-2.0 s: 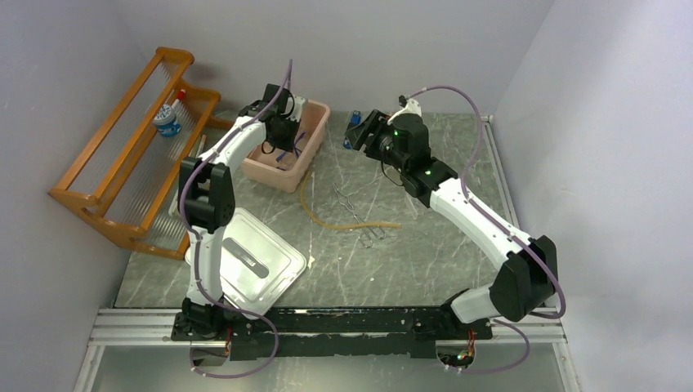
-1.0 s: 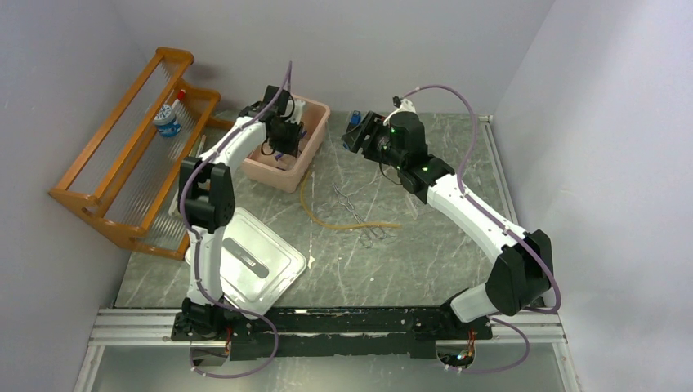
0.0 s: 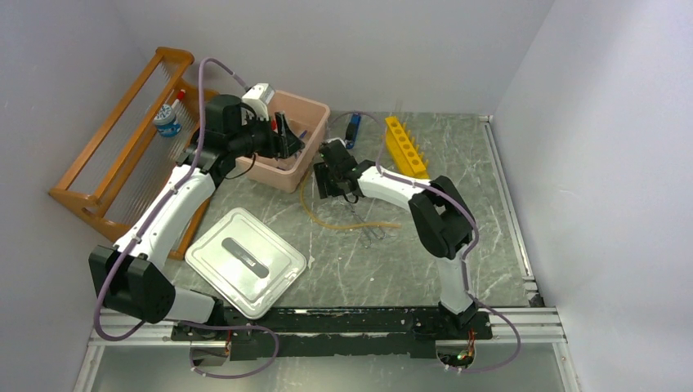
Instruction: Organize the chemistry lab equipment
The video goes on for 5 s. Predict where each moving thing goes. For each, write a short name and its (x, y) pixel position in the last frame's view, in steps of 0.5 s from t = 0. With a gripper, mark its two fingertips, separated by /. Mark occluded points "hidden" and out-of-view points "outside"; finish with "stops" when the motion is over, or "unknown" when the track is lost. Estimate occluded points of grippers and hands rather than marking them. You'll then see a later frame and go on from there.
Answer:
metal crucible tongs: (358, 218) (358, 218) (357, 219) (360, 213) (356, 192) (354, 182) (354, 182) (332, 146) (289, 141) (286, 150) (286, 156)
amber rubber tube: (335, 225) (335, 225) (335, 226) (335, 221) (336, 210) (331, 204) (334, 218) stops
robot's left gripper: (287, 141)/(304, 144) (289, 141)/(306, 144) (290, 143)/(307, 145) (297, 146)/(312, 148) (333, 171)/(347, 174) (352, 175)/(362, 176) (363, 178)/(364, 178) (342, 144)/(342, 145) (292, 109)/(293, 109) (293, 147)/(293, 147) (293, 154)/(294, 154)
robot's right gripper: (323, 192)/(341, 188) (330, 191)/(339, 188) (336, 184)/(337, 184) (345, 160)/(346, 160) (356, 138)/(357, 138) (363, 125)/(364, 125) (361, 126)/(364, 126) (359, 105)/(382, 110) (361, 92)/(385, 96) (347, 105)/(370, 108) (343, 108)/(365, 111)

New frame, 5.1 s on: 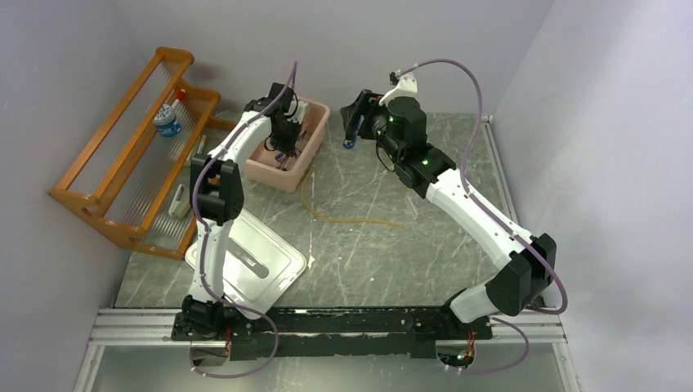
amber rubber tube: (335, 219) (335, 219) (335, 219) (335, 219) (335, 219) (335, 219) (347, 196) (337, 169) (330, 155) (330, 148) (301, 108)
robot's left gripper: (294, 155)/(294, 156) (295, 155)/(300, 156) (281, 121)/(296, 124) (256, 132)/(277, 135) (251, 137)/(273, 139) (253, 138)/(275, 139) (279, 138)/(297, 141) (308, 140)/(318, 147) (332, 147)/(339, 151) (332, 136)/(332, 136) (304, 99)/(304, 99)
robot's right gripper: (343, 109)/(364, 112) (342, 110)/(363, 114) (339, 149)/(361, 148) (318, 210)/(330, 204) (316, 219)/(323, 214) (319, 214)/(319, 214) (326, 178)/(327, 178) (331, 142)/(331, 142) (329, 126)/(329, 126) (327, 122)/(336, 126) (340, 115)/(356, 121)

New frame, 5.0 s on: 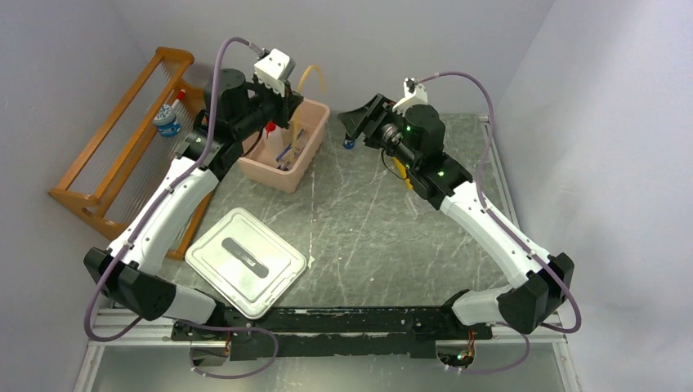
amber rubber tube: (299, 105) (293, 136) (293, 152) stops
white plastic lid: (246, 261) (246, 261) (246, 261) (246, 261) (246, 261) (246, 261) (246, 261) (246, 261) (251, 261) (291, 260) (340, 235)
robot's left gripper: (301, 97)/(301, 97) (289, 115)/(289, 115) (300, 139)/(301, 139) (293, 132)/(306, 137) (293, 122)/(303, 126) (263, 134)/(282, 137) (214, 136)/(240, 133) (211, 140)/(237, 137) (214, 141)/(240, 138) (220, 144)/(245, 141) (245, 144)/(266, 141)
robot's right gripper: (340, 115)/(357, 121) (343, 116)/(359, 122) (342, 118)/(359, 124) (343, 118)/(360, 124) (340, 120)/(357, 126) (318, 158)/(336, 158) (281, 242)/(292, 234) (279, 245)/(284, 240) (279, 244)/(282, 241) (323, 244)/(326, 241) (376, 238)/(380, 236)

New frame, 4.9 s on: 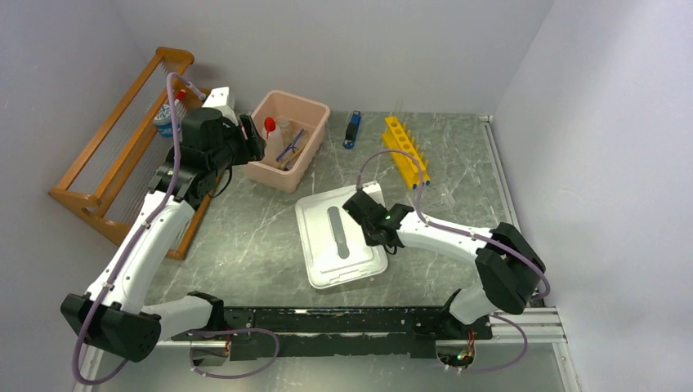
white plastic lid: (340, 235) (343, 238) (343, 237) (343, 230) (346, 209) (343, 192) (335, 154) (298, 118) (281, 121) (280, 126) (277, 130)
robot's left gripper: (242, 144)/(263, 141) (253, 143)/(273, 140) (259, 145)/(279, 142) (282, 170)/(302, 170) (295, 195)/(318, 195) (295, 204)/(317, 203) (275, 149)/(303, 145) (234, 120)/(265, 113) (225, 127)/(253, 120) (229, 127)/(248, 123) (229, 132)/(245, 128)
robot's right gripper: (374, 236)/(378, 235) (374, 227)/(384, 226) (370, 227)/(379, 225) (375, 222)/(377, 222) (381, 201)/(382, 201) (379, 194)/(380, 194) (370, 163)/(371, 163) (335, 133)/(336, 133) (315, 136)/(316, 137) (316, 135)/(318, 137) (307, 129)/(314, 135)

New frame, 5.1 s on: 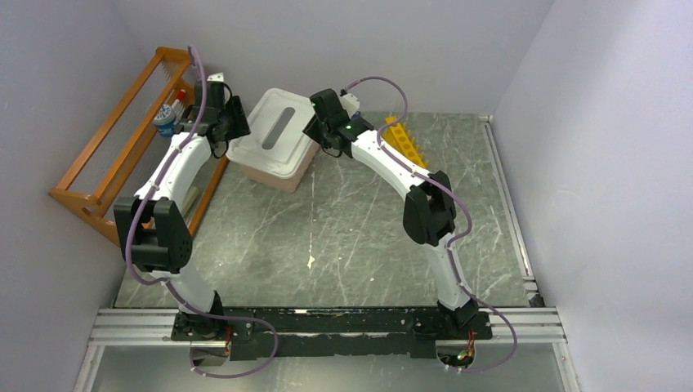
robot's left gripper: (229, 132)/(247, 128) (215, 133)/(243, 125) (228, 172)/(254, 160) (240, 163)/(259, 154) (244, 164)/(262, 155) (239, 156)/(261, 145) (229, 131)/(251, 124) (243, 122)/(257, 119) (247, 123)/(255, 122) (245, 127)/(257, 124) (218, 114)/(242, 112)
robot's right gripper: (307, 130)/(315, 137) (305, 125)/(320, 133) (308, 125)/(327, 131) (305, 131)/(323, 136) (307, 133)/(321, 137) (310, 132)/(325, 135) (311, 134)/(323, 137) (309, 133)/(320, 135) (310, 134)/(319, 136) (308, 123)/(319, 125) (344, 132)/(376, 138)

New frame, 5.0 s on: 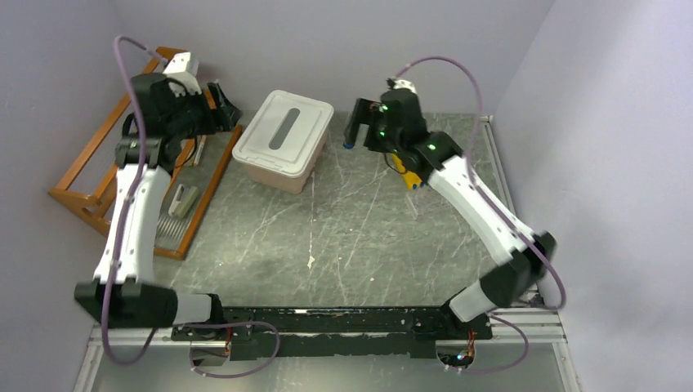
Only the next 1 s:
robot's left gripper: (218, 115)/(242, 112) (201, 174)/(230, 169) (186, 211)/(216, 205)
robot's right gripper: (346, 132)/(378, 138) (409, 176)/(446, 186) (447, 193)/(486, 205)

